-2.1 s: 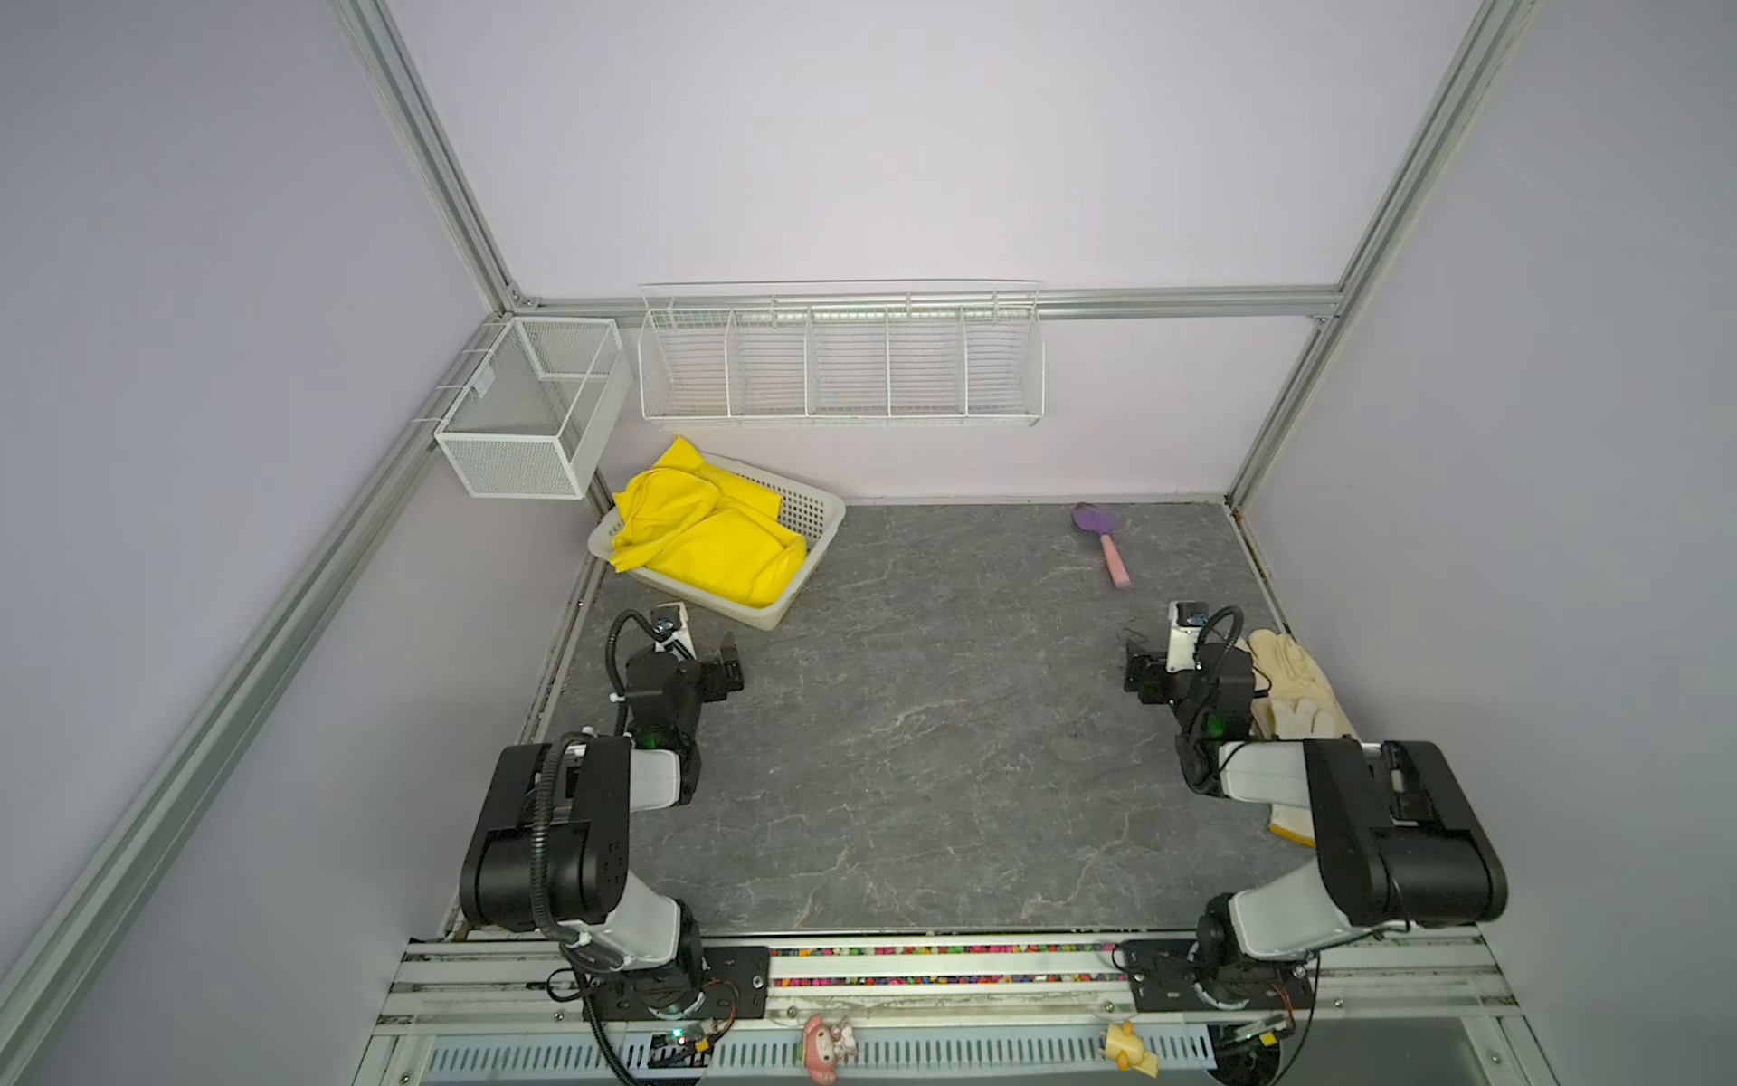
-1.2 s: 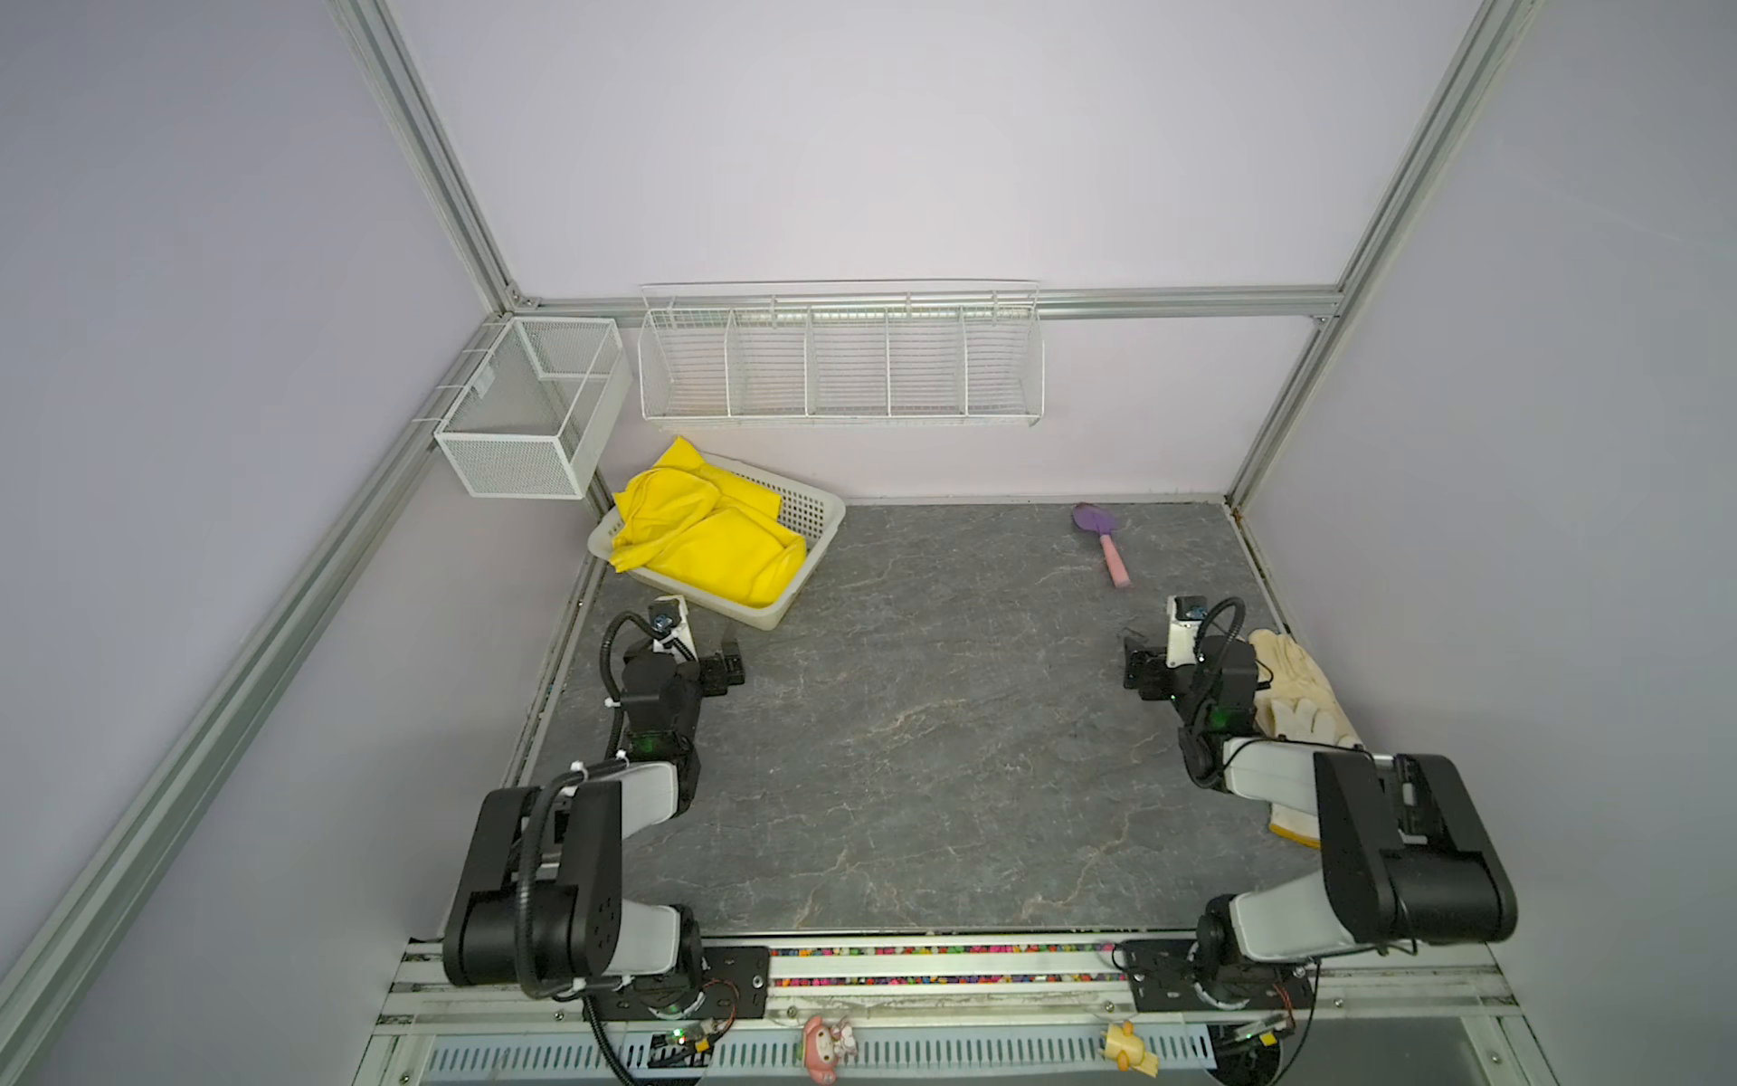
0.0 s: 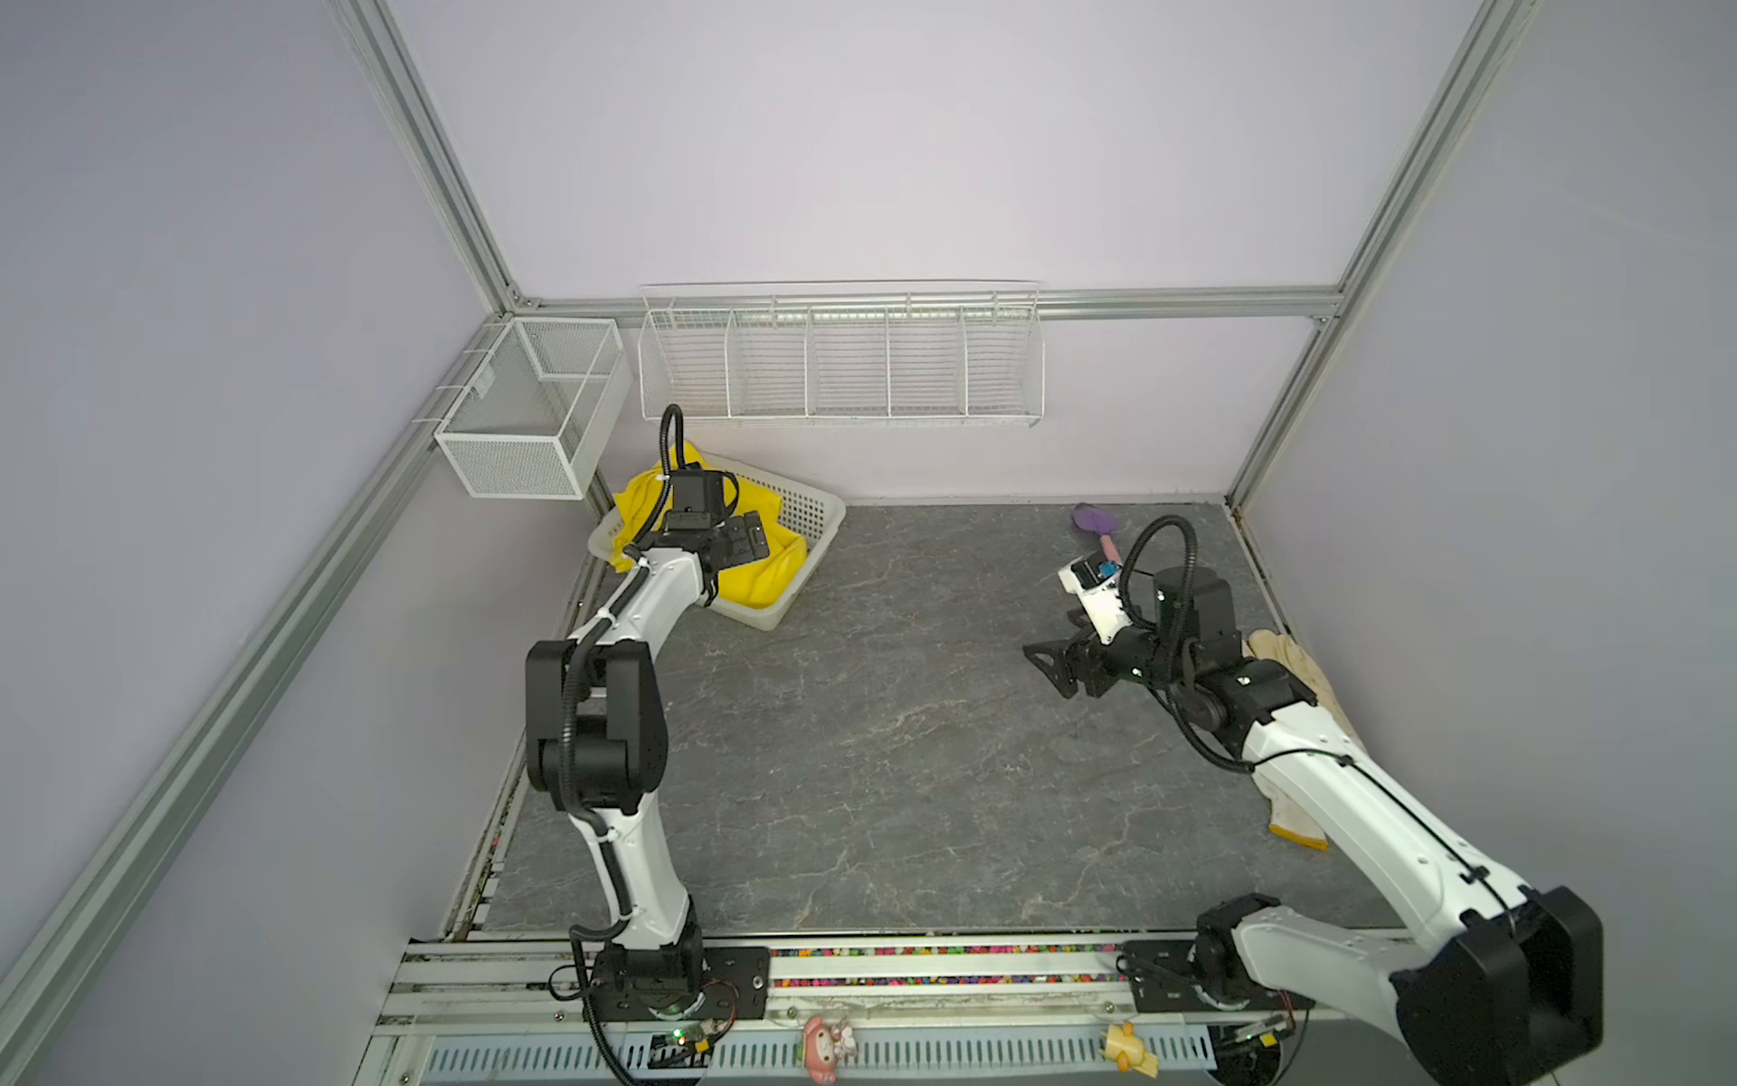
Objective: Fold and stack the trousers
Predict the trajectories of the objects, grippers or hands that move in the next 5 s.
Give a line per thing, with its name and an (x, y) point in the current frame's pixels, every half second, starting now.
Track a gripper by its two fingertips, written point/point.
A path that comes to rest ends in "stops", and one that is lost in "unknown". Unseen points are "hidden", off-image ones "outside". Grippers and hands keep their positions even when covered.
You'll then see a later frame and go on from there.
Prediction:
yellow trousers: (708, 532) (708, 532) (708, 532) (708, 532) (713, 533) (726, 534) (740, 501) (828, 509) (897, 674) (870, 716) (855, 722)
left gripper: (765, 535)/(733, 540) (774, 528)/(741, 533) (774, 538)/(743, 543) (761, 557)/(741, 562) (751, 541)/(740, 544) (747, 502)/(739, 504) (746, 407)/(736, 412) (792, 363)/(781, 360) (842, 584)/(832, 579) (776, 712)/(763, 699) (787, 736)/(768, 706)
right gripper: (1026, 649)/(1061, 681) (1034, 657)/(1070, 692) (1037, 655)/(1072, 690) (1040, 659)/(1073, 691) (1045, 651)/(1077, 684) (1045, 641)/(1075, 678) (1037, 634)/(1069, 672) (1038, 626)/(1071, 664) (1037, 655)/(1079, 697) (992, 704)/(1034, 736) (951, 692)/(986, 714)

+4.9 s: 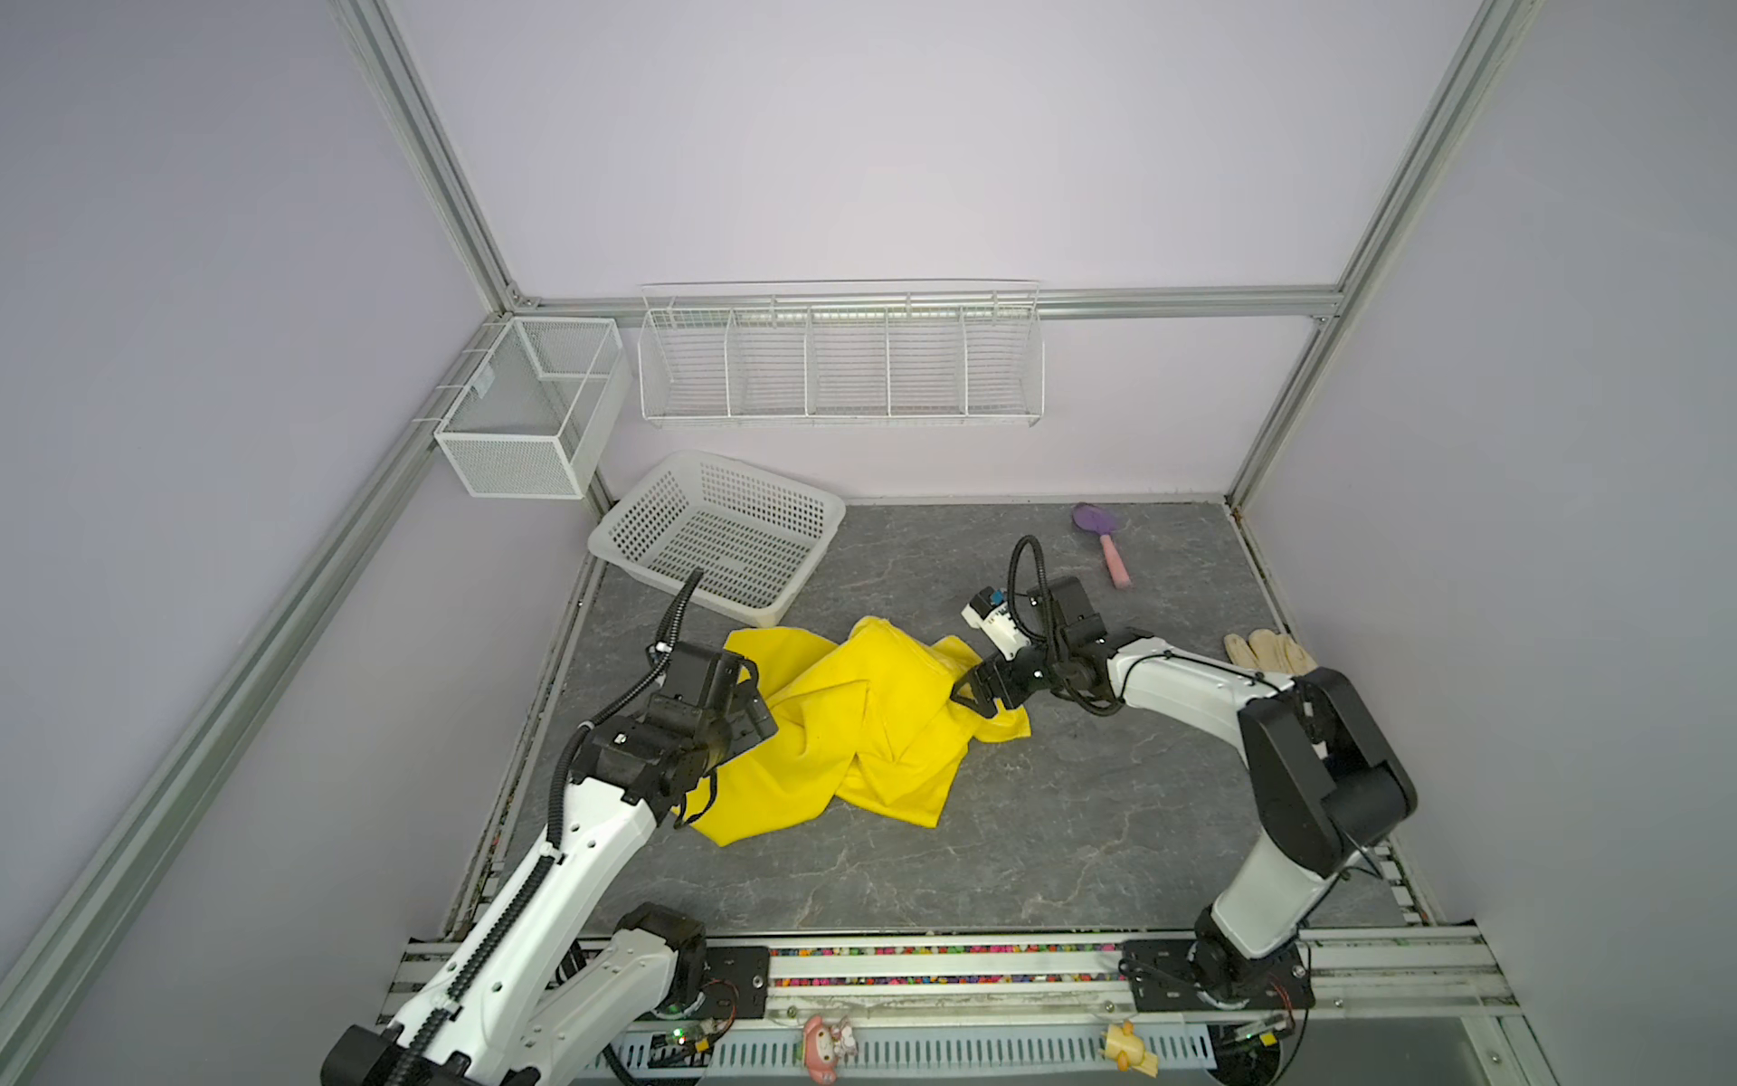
yellow trousers: (855, 722) (855, 722) (853, 722) (876, 736) (899, 757) (894, 773) (882, 770) (868, 763) (857, 751) (866, 751) (874, 765)
left gripper: (773, 725)/(752, 695) (841, 779)/(830, 752) (853, 784)/(844, 772) (827, 725)/(819, 721) (811, 675)/(801, 673) (832, 703)/(819, 703) (817, 715)/(803, 715) (792, 722)/(779, 722) (783, 717)/(772, 717) (767, 700)/(756, 700) (756, 680)/(745, 680)
right gripper: (953, 695)/(988, 717) (944, 681)/(977, 700) (974, 677)/(986, 685) (1046, 655)/(1054, 662) (1084, 664)/(1097, 676) (1056, 704)/(1081, 724) (1048, 780)/(1067, 797) (1045, 866)/(1053, 877) (1071, 768)/(1077, 776) (1080, 753)/(1086, 761) (1056, 779)/(1063, 787)

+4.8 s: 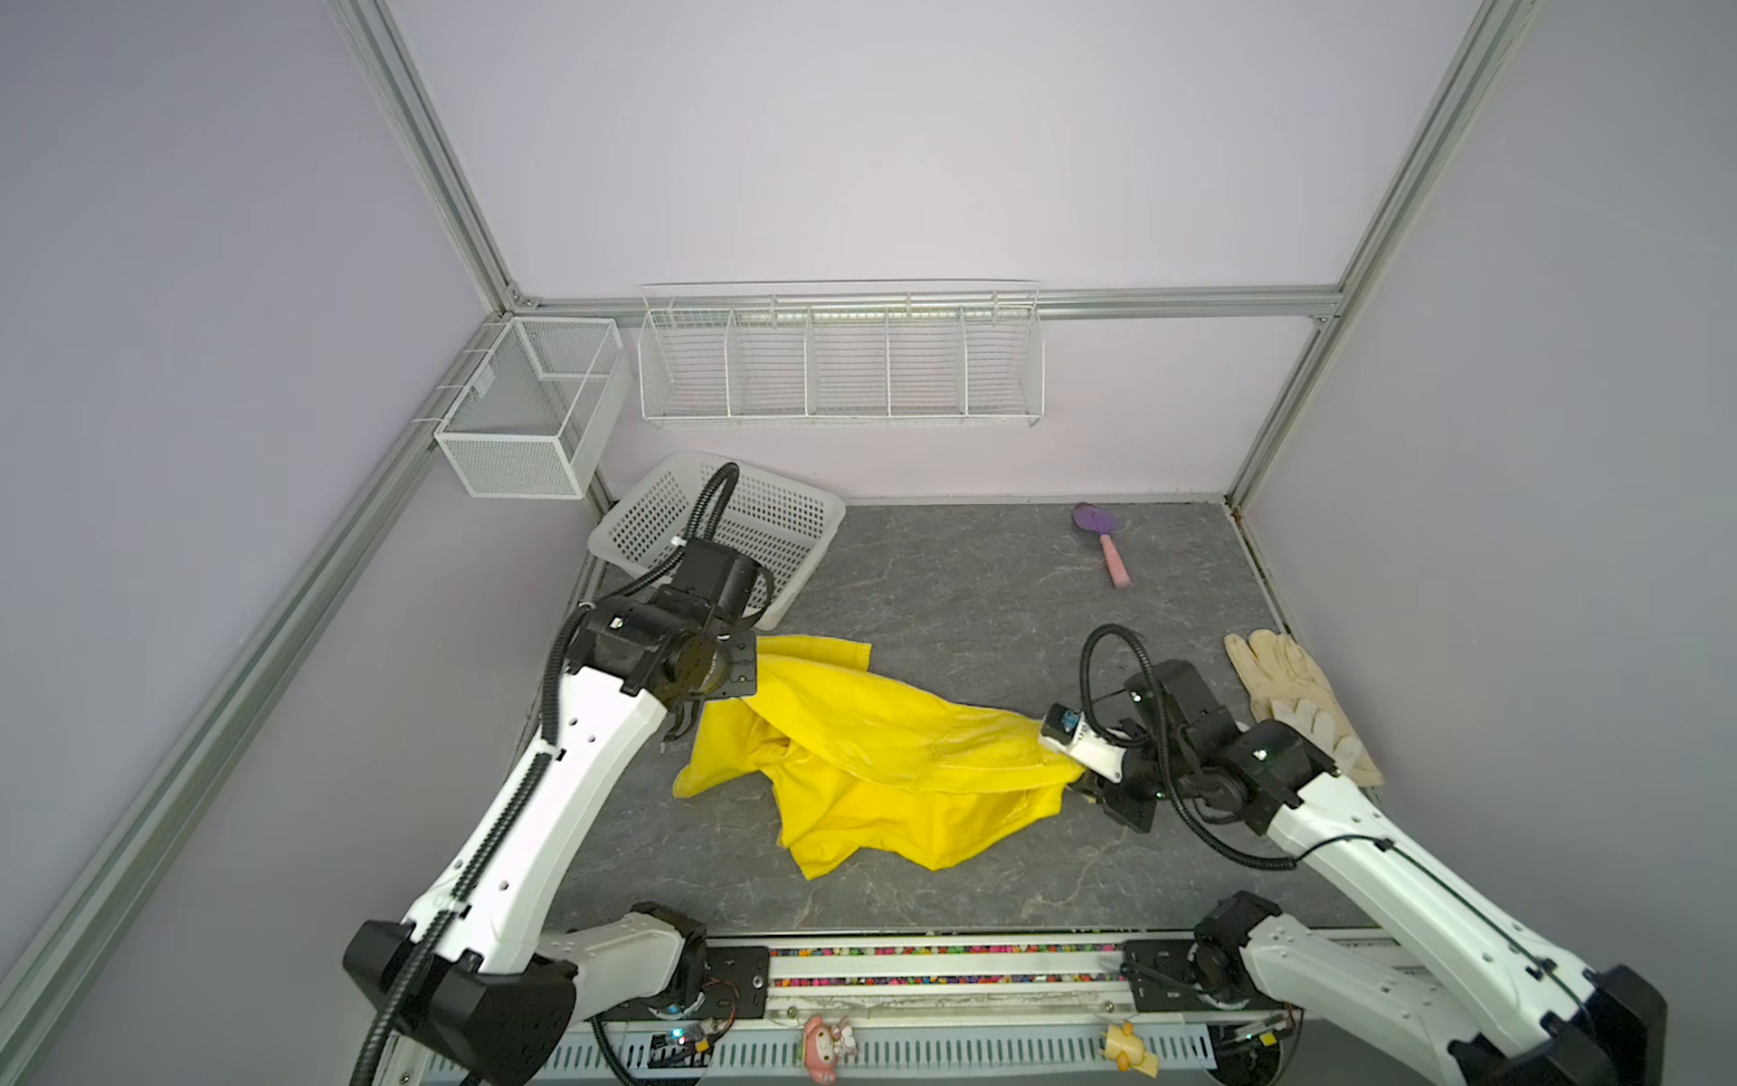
yellow trousers: (871, 755) (879, 779) (893, 782) (944, 763) (971, 747) (979, 735) (980, 733) (980, 733) (982, 735) (970, 741) (955, 747)
left gripper: (752, 684)/(741, 684) (763, 673)/(752, 673) (722, 690)/(714, 690) (793, 643)/(782, 647) (850, 638)/(839, 642) (873, 634)/(860, 637) (867, 665)/(842, 664) (874, 728)/(846, 727) (863, 736)/(847, 736) (808, 706)/(798, 706) (762, 679)/(750, 679)
right gripper: (1069, 774)/(1075, 782) (1037, 787)/(1045, 795) (1080, 733)/(1088, 741) (1138, 682)/(1146, 692) (1149, 647)/(1159, 660) (1137, 632)/(1155, 652) (1106, 649)/(1125, 676) (1038, 722)/(1064, 754) (988, 771)/(1012, 798) (1007, 782)/(1025, 805) (1039, 787)/(1054, 809)

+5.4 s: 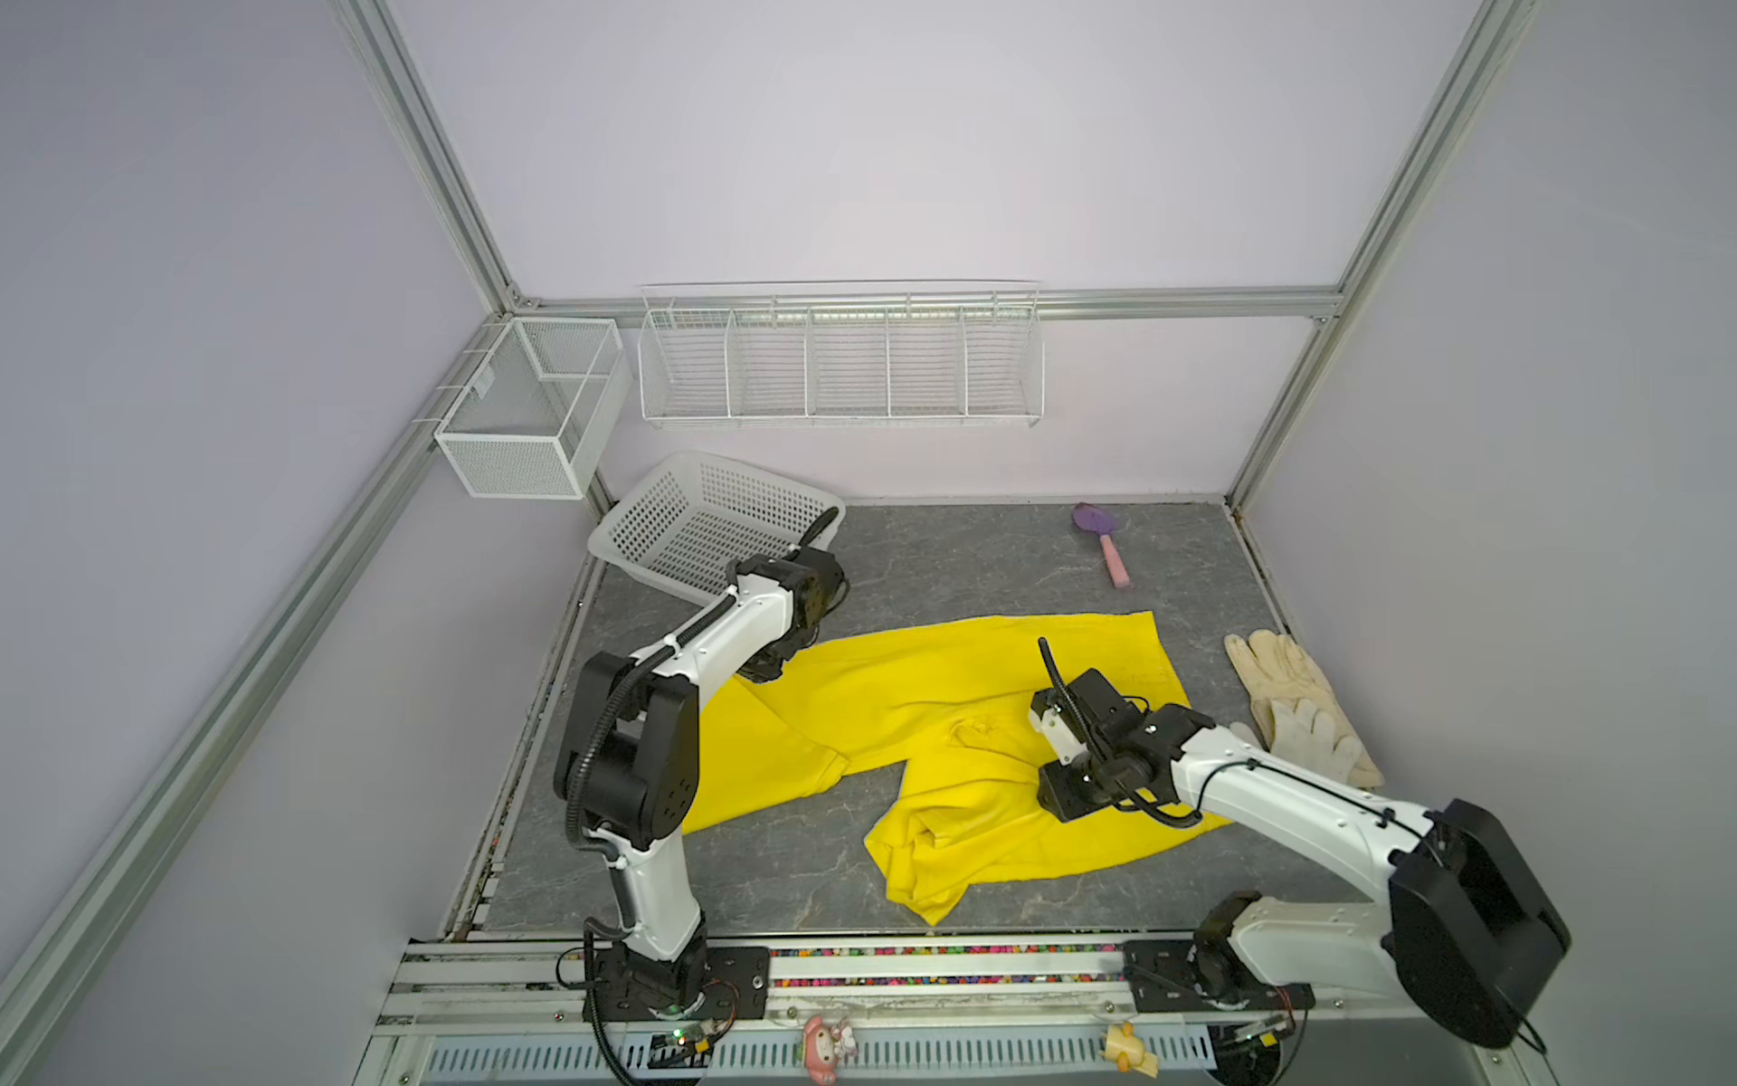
left gripper: (776, 673)/(760, 673) (840, 718)/(809, 717) (880, 771)/(854, 771) (860, 766)/(845, 766) (777, 731)/(767, 731) (638, 691)/(627, 691) (622, 660)/(609, 661) (658, 676)/(630, 684) (705, 718)/(654, 738) (692, 733)/(649, 758) (667, 723)/(639, 745)
right gripper: (1039, 793)/(1056, 814) (1020, 777)/(1047, 803) (1007, 759)/(1039, 786) (1000, 751)/(1031, 777) (1002, 743)/(1027, 767) (1028, 727)/(1039, 750) (1056, 719)/(1064, 741) (1048, 721)/(1059, 743) (1020, 725)/(1037, 747) stops

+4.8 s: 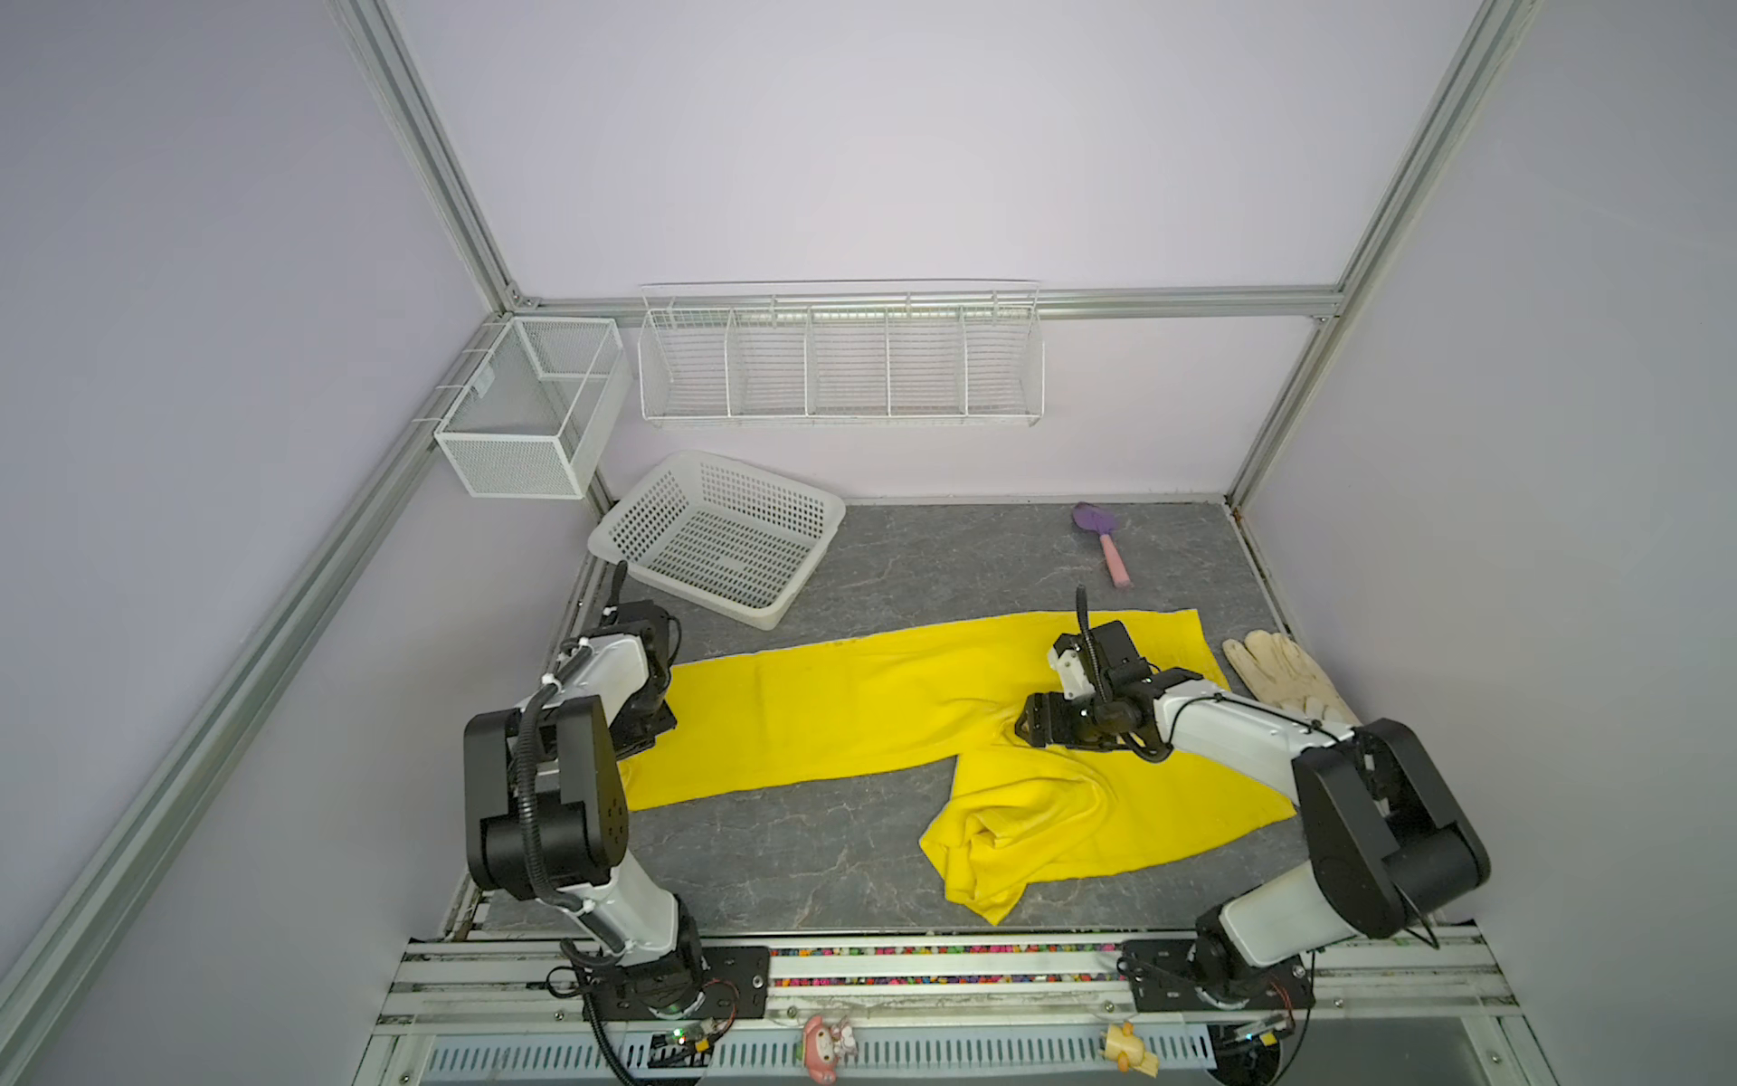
yellow trousers: (974, 738) (966, 740) (958, 741) (958, 741) (958, 741) (958, 741) (947, 746) (934, 747) stops
left gripper: (668, 728)/(641, 749) (665, 716)/(638, 739) (693, 711)/(668, 737) (925, 747)/(914, 783) (984, 800)/(976, 822) (983, 792)/(976, 804) (876, 797)/(868, 806) (815, 807)/(807, 813) (854, 781)/(846, 786) (971, 766)/(961, 775) (953, 779)/(936, 791)
right gripper: (1015, 725)/(1034, 747) (1024, 718)/(1043, 739) (1033, 711)/(1053, 732) (1048, 707)/(1073, 726) (1056, 724)/(1083, 745) (1065, 741)/(1086, 759) stops

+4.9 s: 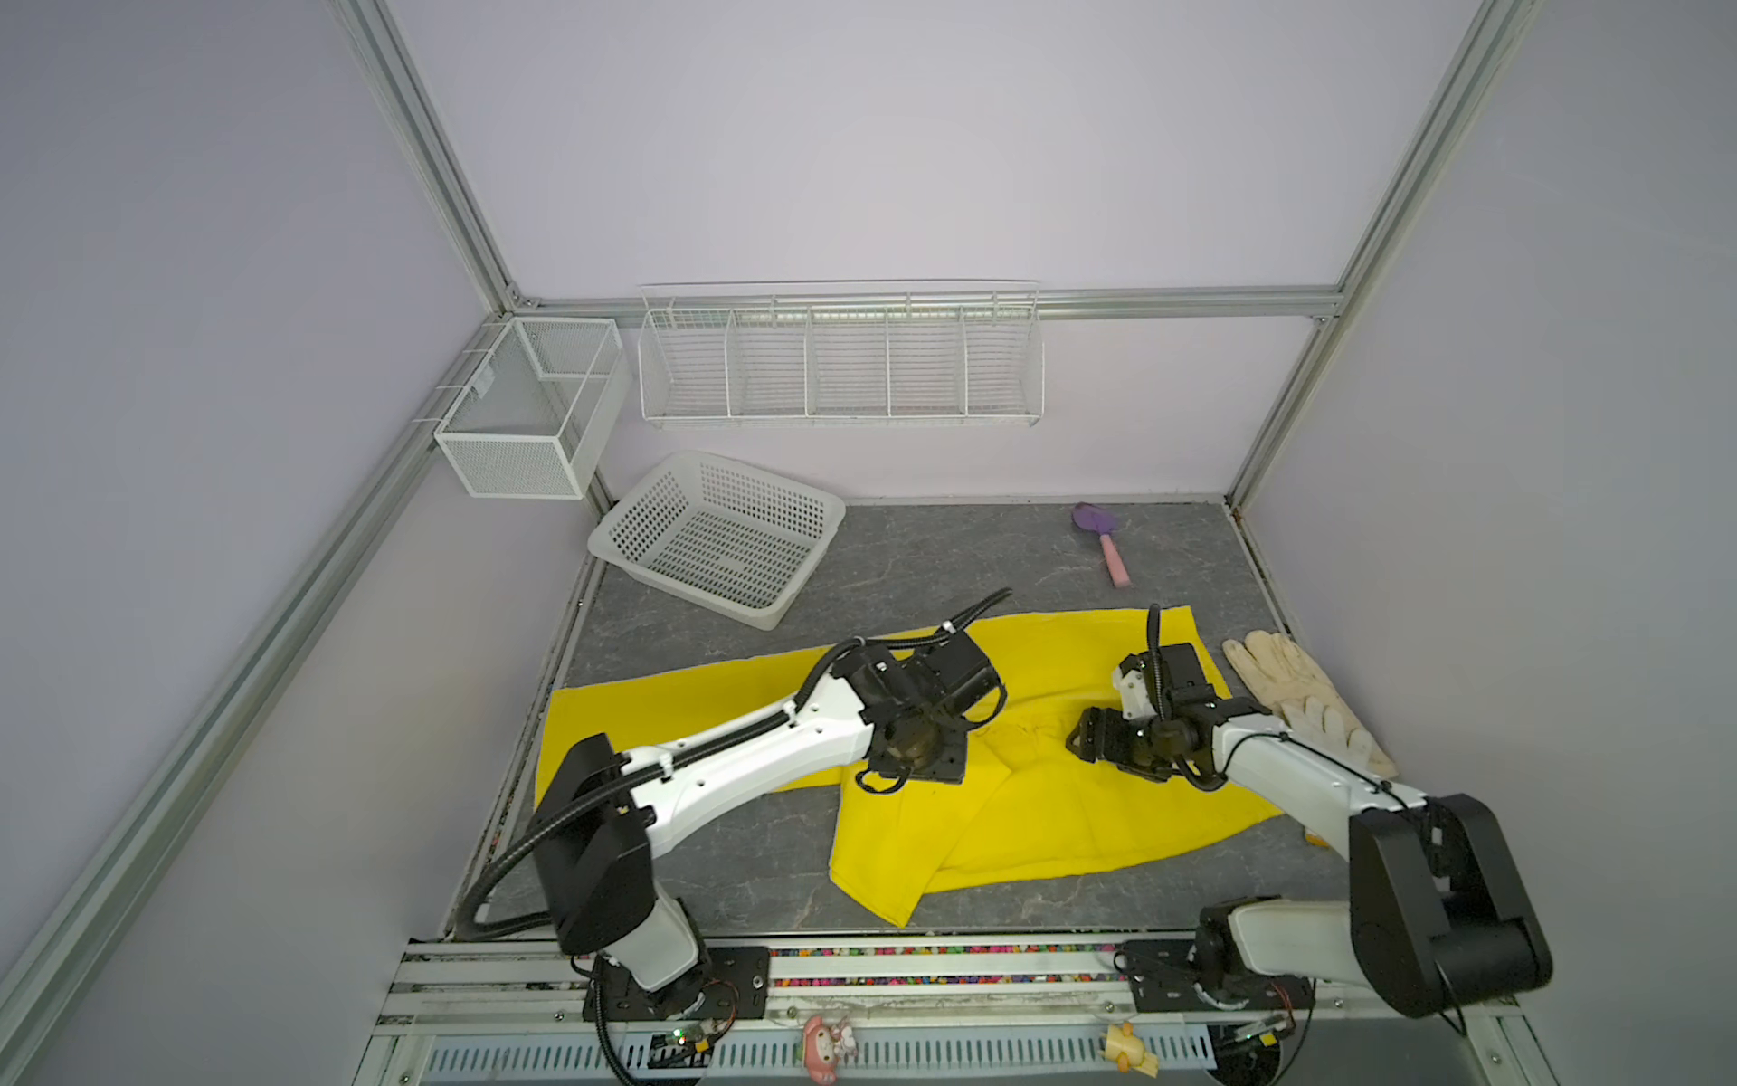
yellow trousers: (934, 749) (934, 749) (934, 749) (931, 749) (923, 751) (911, 759) (901, 766) (893, 768) stops
left gripper: (964, 771)/(947, 782) (886, 831)/(866, 852) (848, 844)/(831, 862) (828, 823)/(817, 834) (714, 809)/(703, 816) (635, 793)/(624, 799) (605, 790)/(594, 795) (592, 793)/(581, 798) (592, 765)/(573, 788) (677, 755)/(633, 806) (707, 762)/(651, 826)
right gripper: (1067, 744)/(1086, 760) (1067, 742)/(1086, 760) (1067, 741)/(1086, 759) (1067, 741)/(1086, 757) (1067, 740)/(1086, 757) (1069, 737)/(1088, 755) (1077, 733)/(1096, 752) (1077, 714)/(1096, 733) (1072, 709)/(1094, 731) (1049, 741)/(1061, 765) (1046, 765)/(1054, 794)

